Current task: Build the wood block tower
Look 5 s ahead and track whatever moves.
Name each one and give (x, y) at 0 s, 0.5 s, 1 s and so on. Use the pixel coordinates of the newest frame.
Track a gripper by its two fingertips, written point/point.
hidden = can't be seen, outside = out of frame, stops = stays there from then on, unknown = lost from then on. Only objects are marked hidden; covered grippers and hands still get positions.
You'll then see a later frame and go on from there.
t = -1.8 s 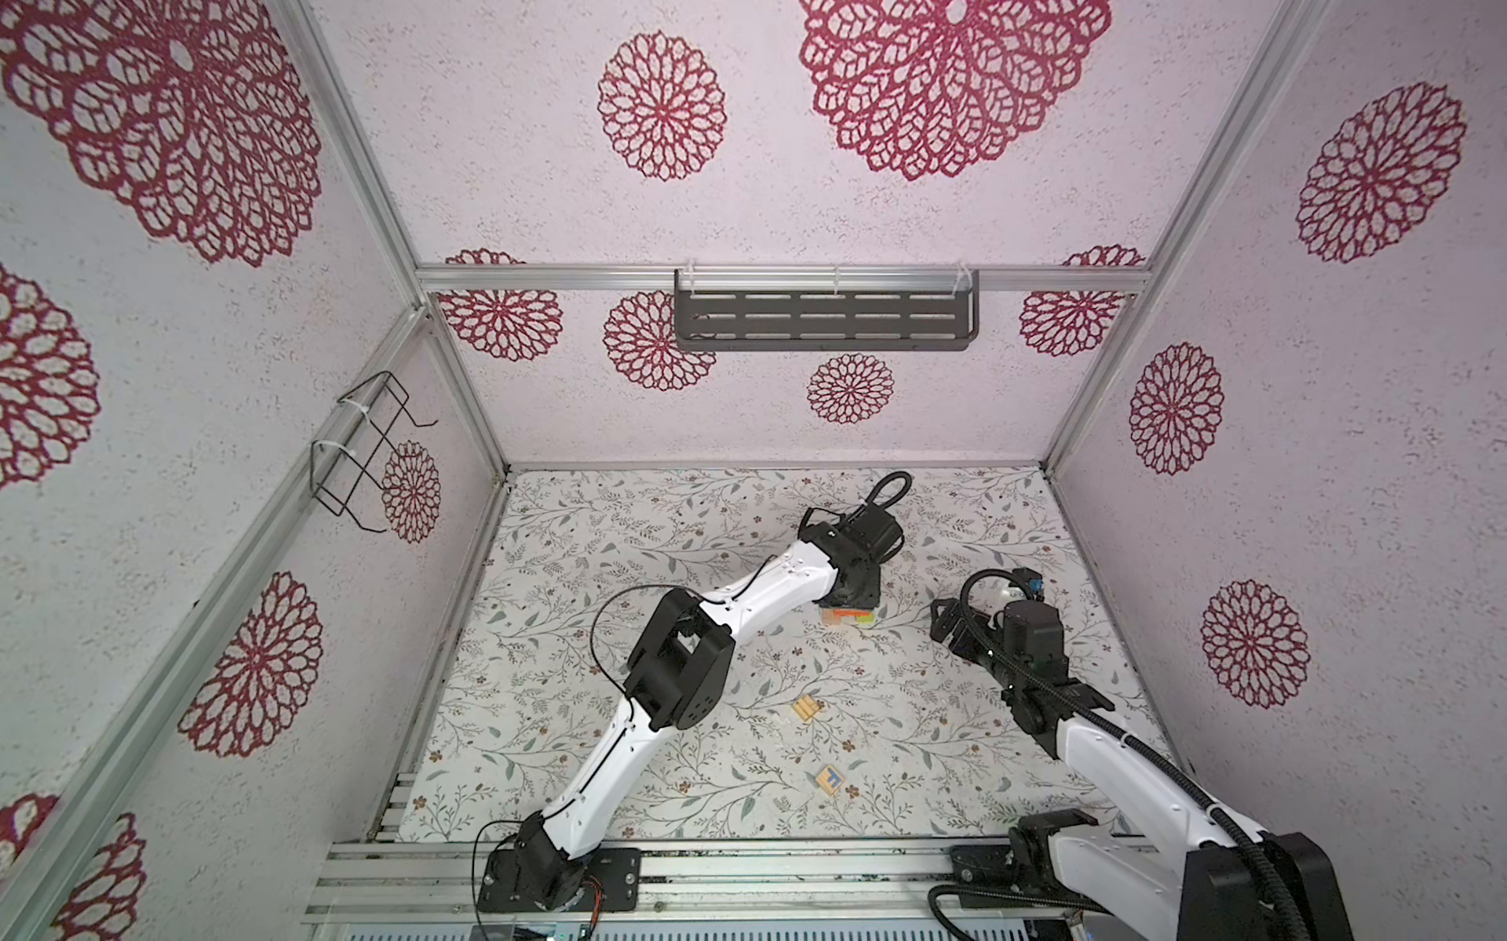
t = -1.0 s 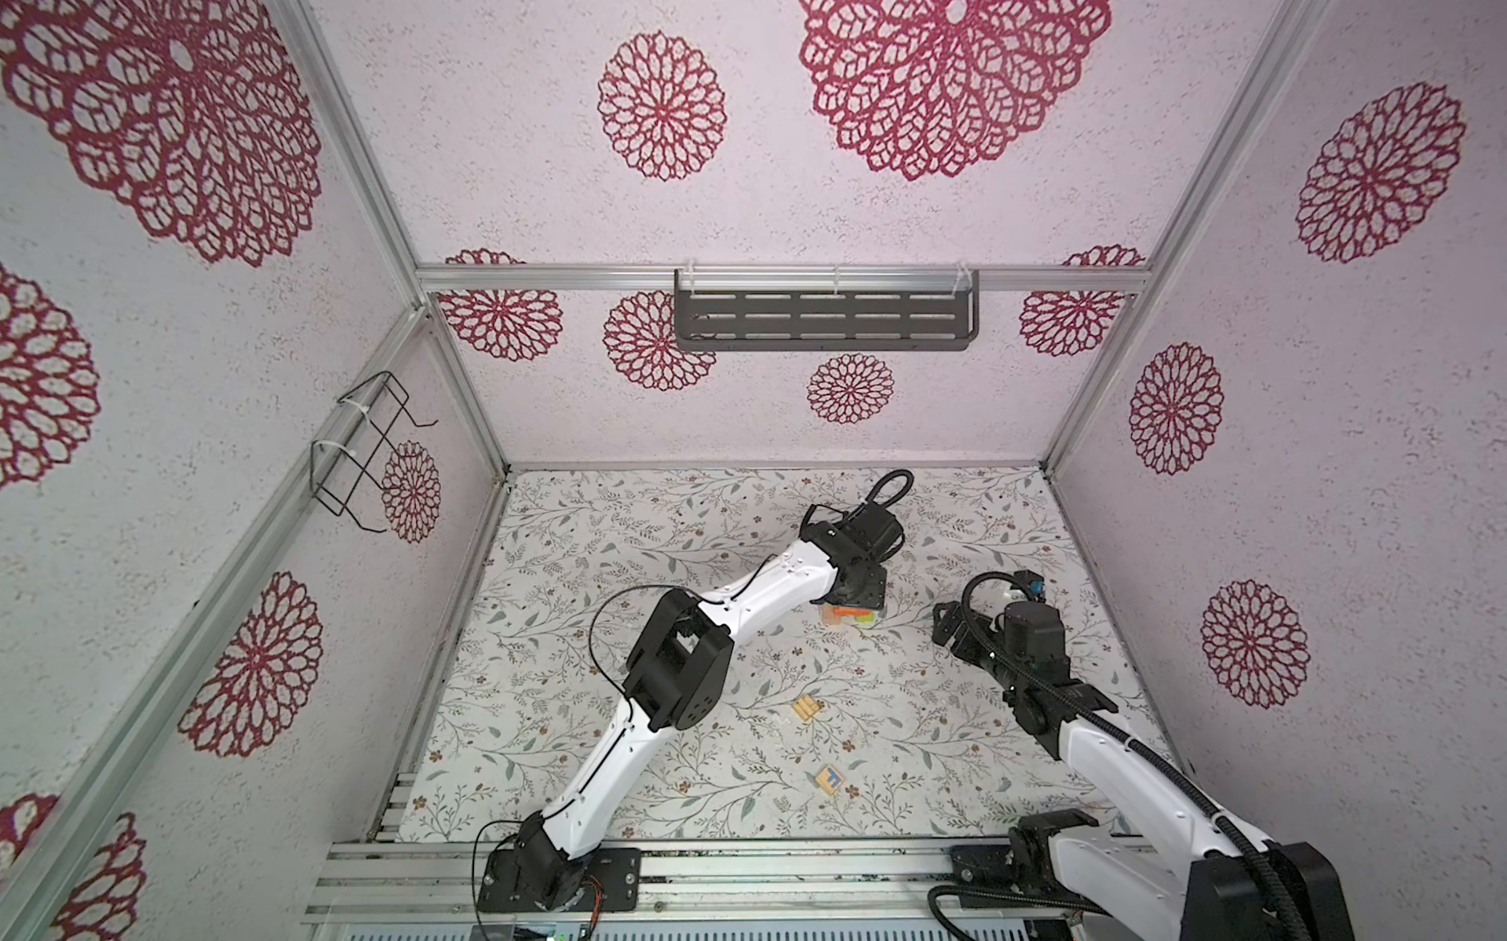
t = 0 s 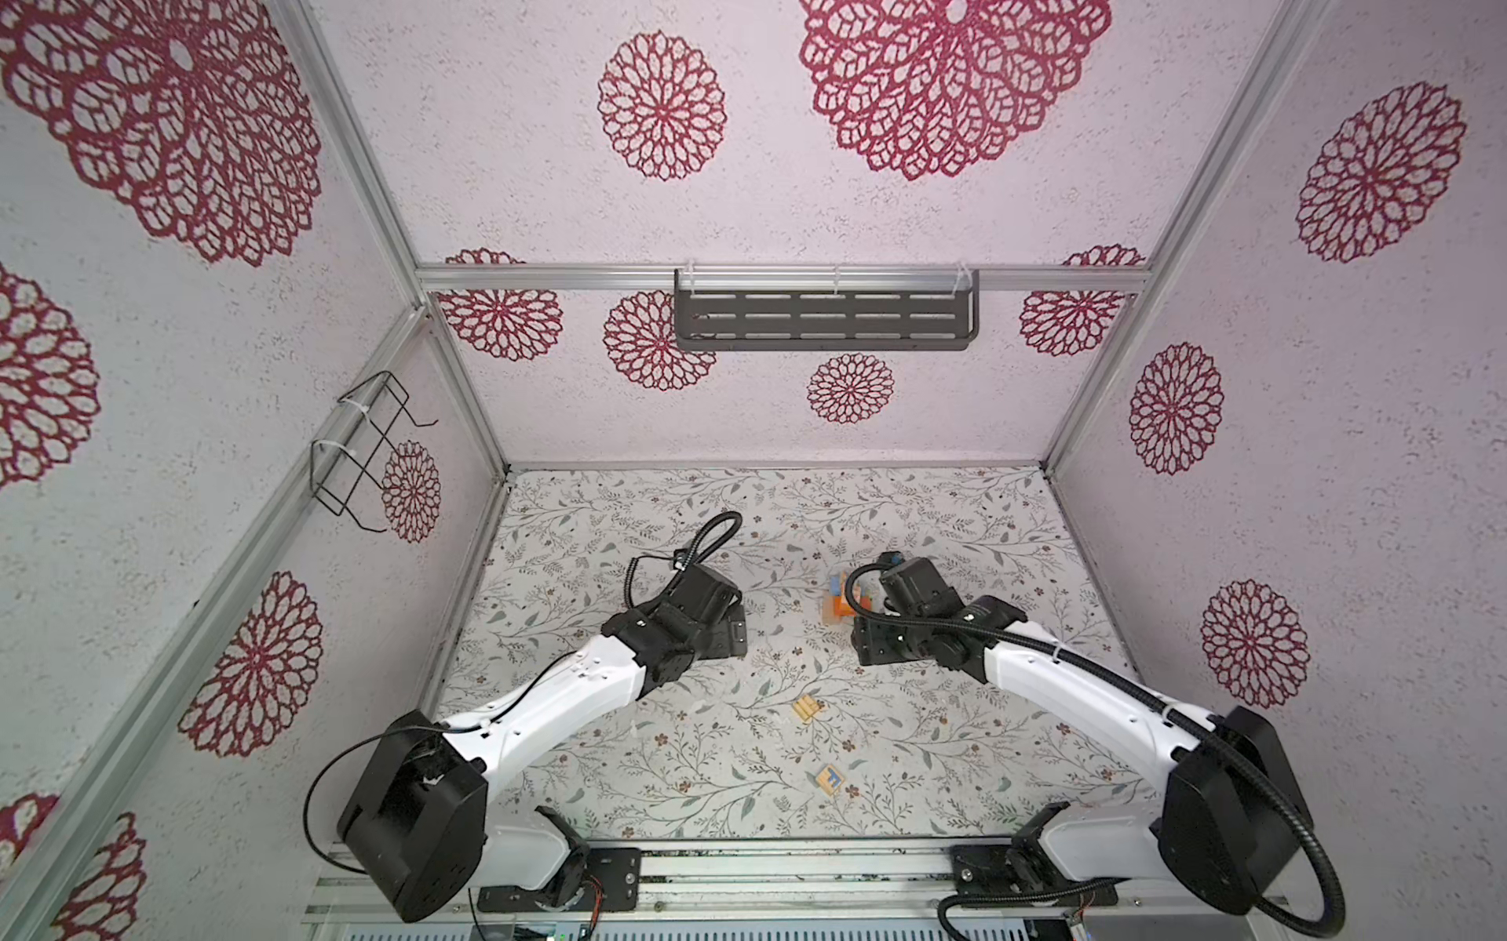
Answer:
square natural wood block: (805, 706) (805, 706) hidden hidden hidden hidden hidden (850, 576) stops
robot's left gripper: (678, 630)/(738, 625) (650, 651)/(709, 642) (630, 647)/(688, 632) (630, 648)/(686, 631) (625, 651)/(682, 634) (632, 650)/(689, 635) (656, 612)/(712, 599) (669, 600)/(722, 587) stops
robot's right gripper: (852, 642)/(896, 637) (805, 697)/(835, 680) (789, 722)/(813, 701) (798, 713)/(811, 701) (799, 701)/(812, 691) (798, 647)/(814, 640) (841, 590)/(858, 587) (848, 569)/(864, 568) stops

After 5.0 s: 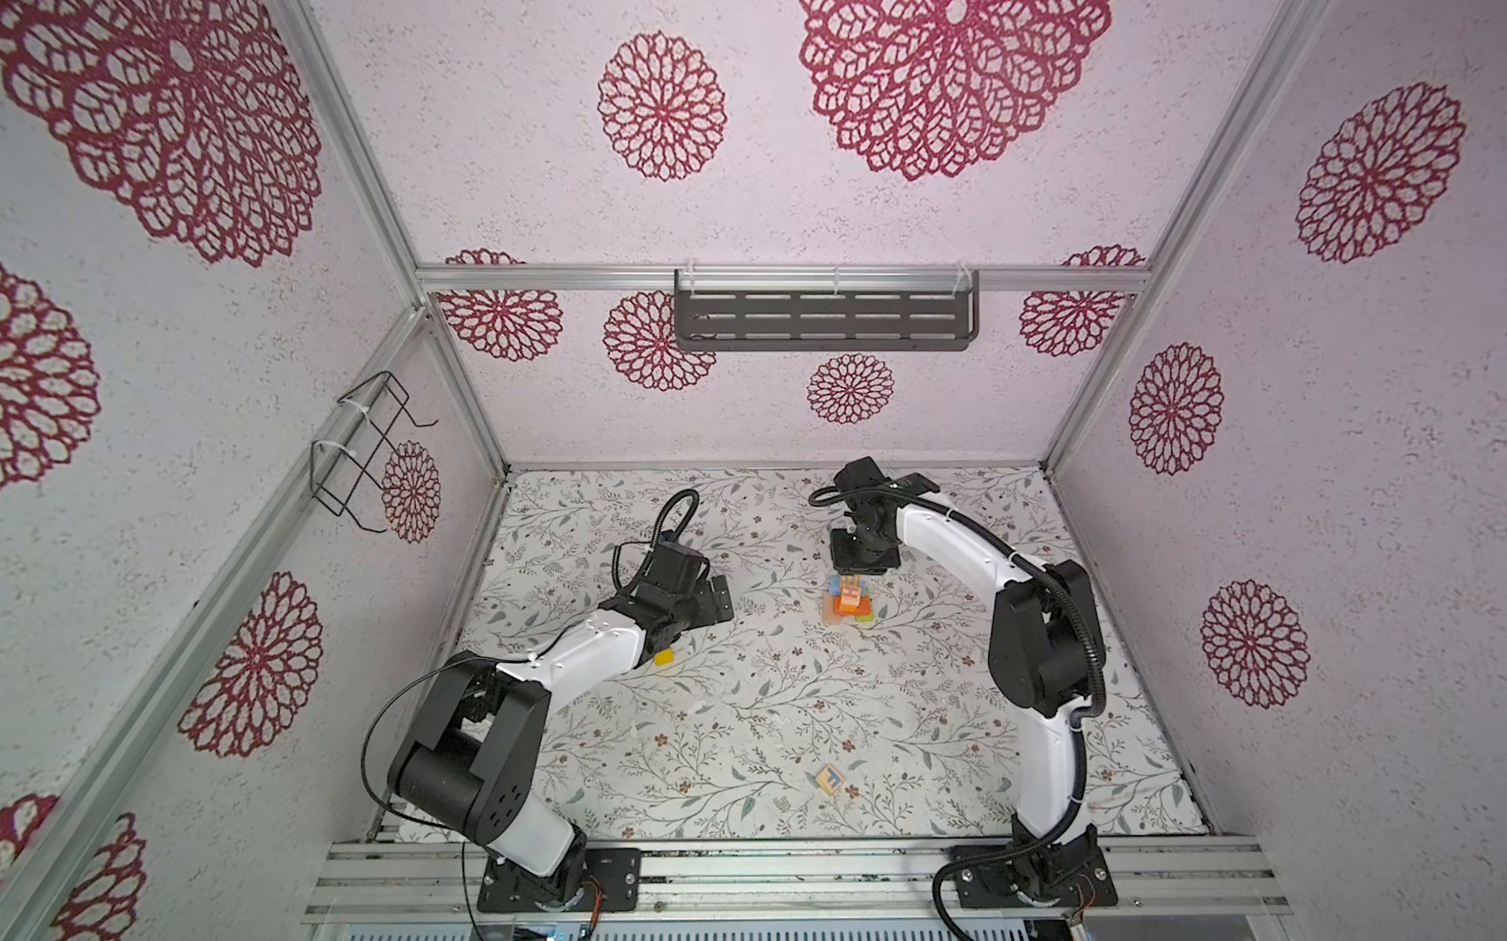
robot's left gripper: (672, 606)/(725, 594) (672, 606)/(725, 594) (672, 606)/(725, 594) (671, 601)/(724, 589) (678, 608)/(734, 598) (655, 642)/(714, 629) (642, 677)/(703, 661) (635, 681)/(696, 664) (635, 681)/(696, 664) (642, 663)/(703, 650) (660, 632)/(720, 622)
robot's right gripper: (842, 569)/(858, 569) (841, 570)/(859, 570) (839, 572)/(860, 571) (838, 571)/(863, 569) (835, 608)/(861, 600) (826, 703)/(848, 688) (818, 768)/(838, 750) (816, 792)/(838, 770) (820, 791)/(837, 774) (823, 763)/(839, 750) (836, 671)/(854, 665)

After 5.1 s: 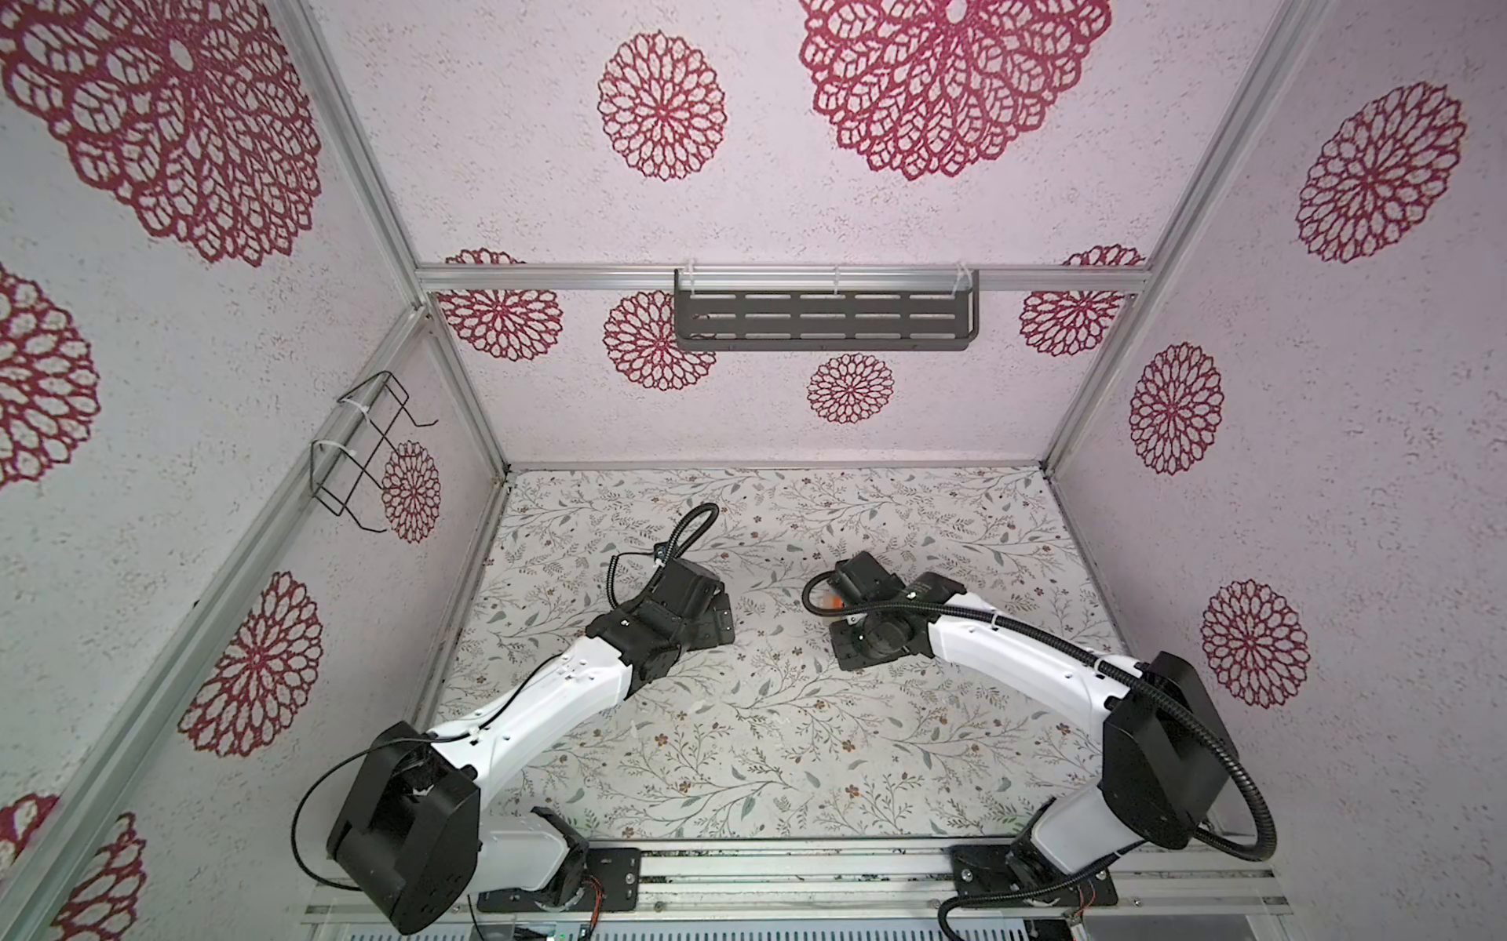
robot's left gripper: (663, 622)/(723, 612) (680, 596)/(736, 589) (674, 592)/(729, 582) (676, 591)/(729, 581) (674, 590)/(728, 580) (674, 592)/(728, 581) (674, 593)/(727, 582) (674, 592)/(727, 582) (676, 593)/(728, 582) (676, 594)/(728, 583) (659, 615)/(705, 602)
robot's right gripper: (842, 653)/(860, 649) (856, 596)/(873, 595) (849, 587)/(868, 587) (846, 586)/(866, 586) (844, 587)/(864, 587) (843, 589)/(862, 589) (843, 586)/(862, 585) (844, 586)/(863, 585) (842, 587)/(862, 586) (838, 588)/(867, 587) (848, 582)/(879, 581)

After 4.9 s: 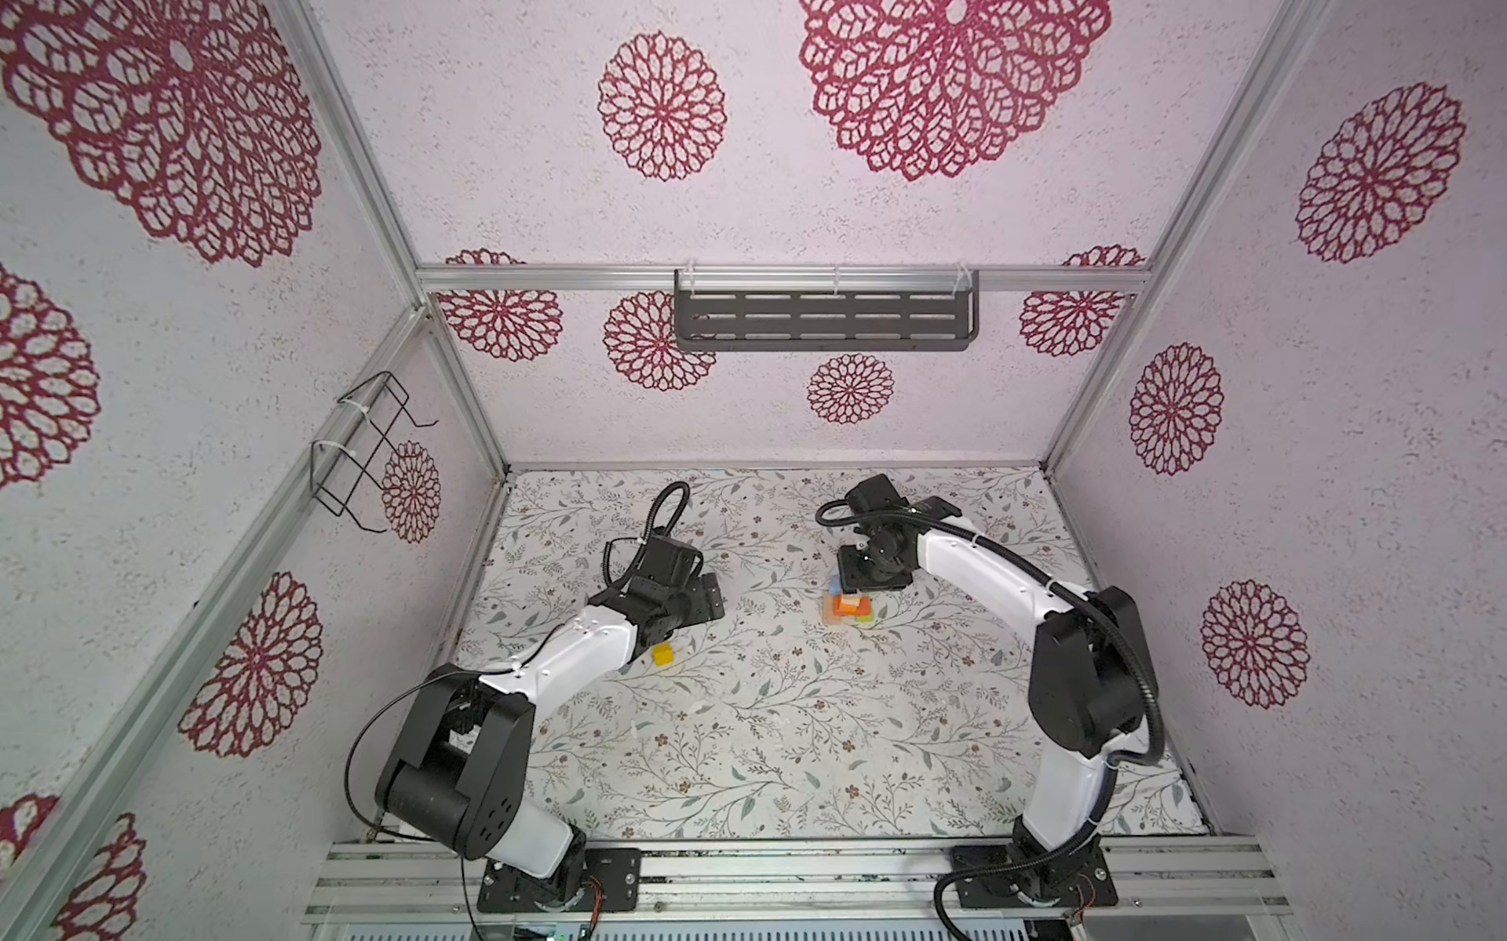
yellow block: (662, 654) (662, 654) hidden hidden hidden hidden (739, 614) (749, 614) (753, 609) (756, 607) (768, 612)
robot's left gripper: (666, 606)/(715, 593) (636, 646)/(683, 630) (640, 665)/(679, 651) (647, 659)/(678, 649) (654, 656)/(672, 651) (678, 643)/(695, 637) (730, 621)/(742, 612) (742, 621)/(750, 607) (749, 614)/(753, 600) (746, 614)/(750, 592) (734, 615)/(744, 590)
robot's right gripper: (842, 583)/(872, 581) (857, 604)/(888, 602) (857, 615)/(888, 613) (857, 617)/(888, 615) (859, 617)/(890, 615) (862, 619)/(894, 617) (872, 611)/(903, 611) stops

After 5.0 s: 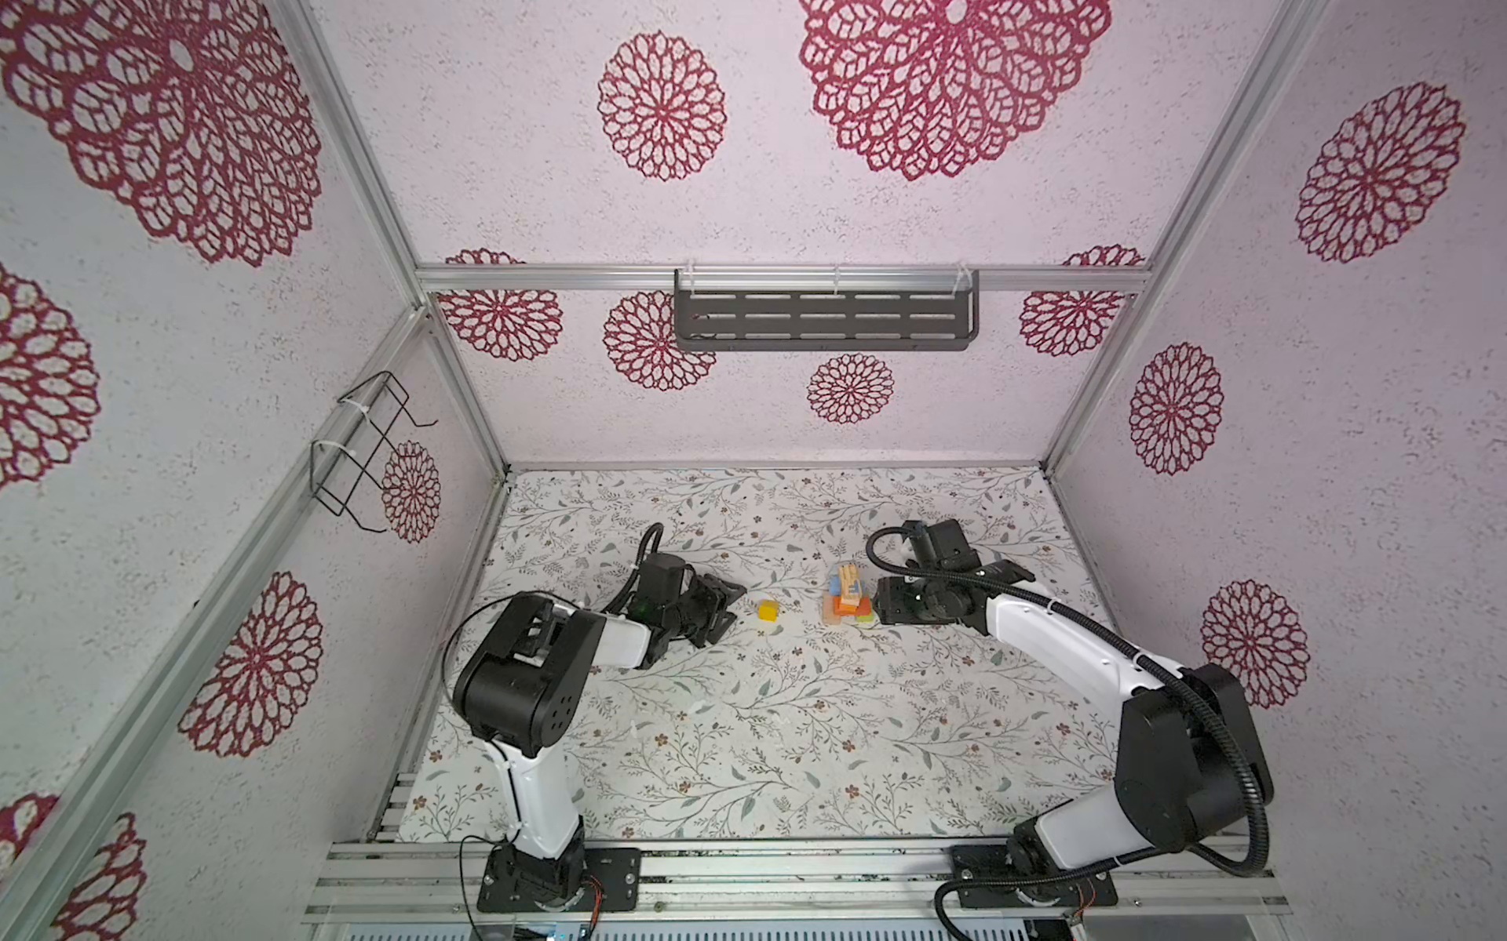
robot's left gripper: (734, 615)/(744, 590) (737, 593)/(774, 589) (751, 593)/(789, 605) (752, 608)/(782, 617) (756, 609)/(778, 615) (763, 613)/(779, 613) (762, 615)/(774, 604) (762, 620)/(777, 604) (712, 625)/(743, 608) (741, 588)/(779, 594) (739, 603)/(770, 612)

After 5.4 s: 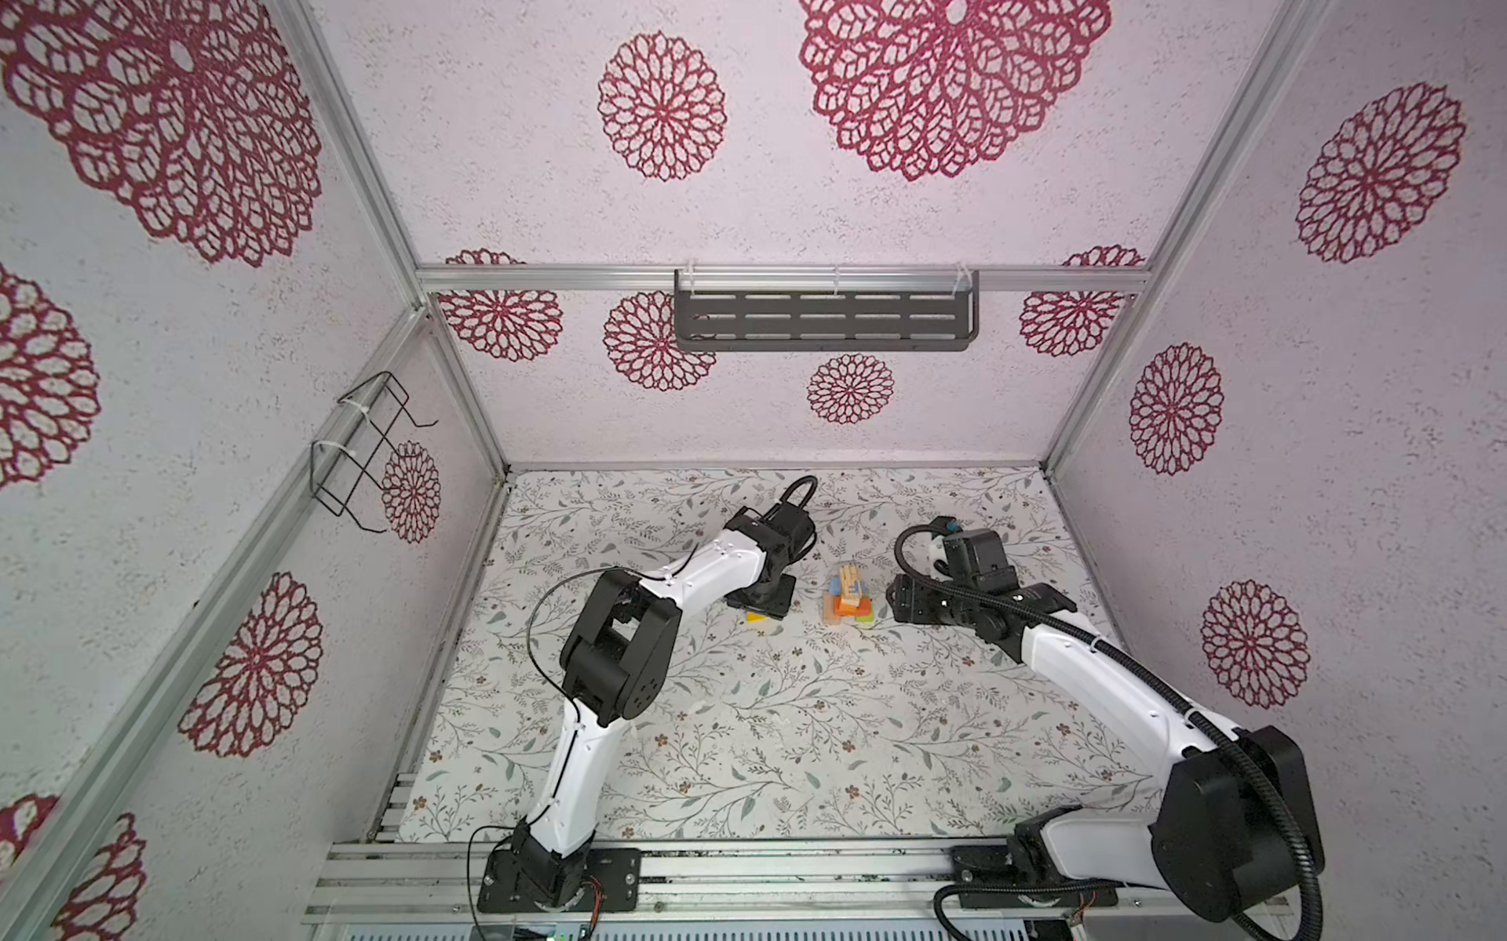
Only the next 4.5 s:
robot's left gripper: (747, 603)/(773, 610) (757, 608)/(769, 610) (738, 606)/(772, 610) (756, 590)/(785, 590) (762, 597)/(782, 596) (765, 597)/(781, 597) (771, 601)/(784, 594) (777, 606)/(794, 596) (744, 607)/(776, 592) (688, 582)/(739, 566)
robot's right gripper: (888, 594)/(931, 597) (888, 595)/(931, 598) (888, 596)/(931, 599) (887, 596)/(930, 598) (888, 600)/(931, 603) (888, 600)/(931, 603) (888, 600)/(931, 603) (888, 600)/(931, 603) (890, 600)/(932, 603) (854, 567)/(896, 565)

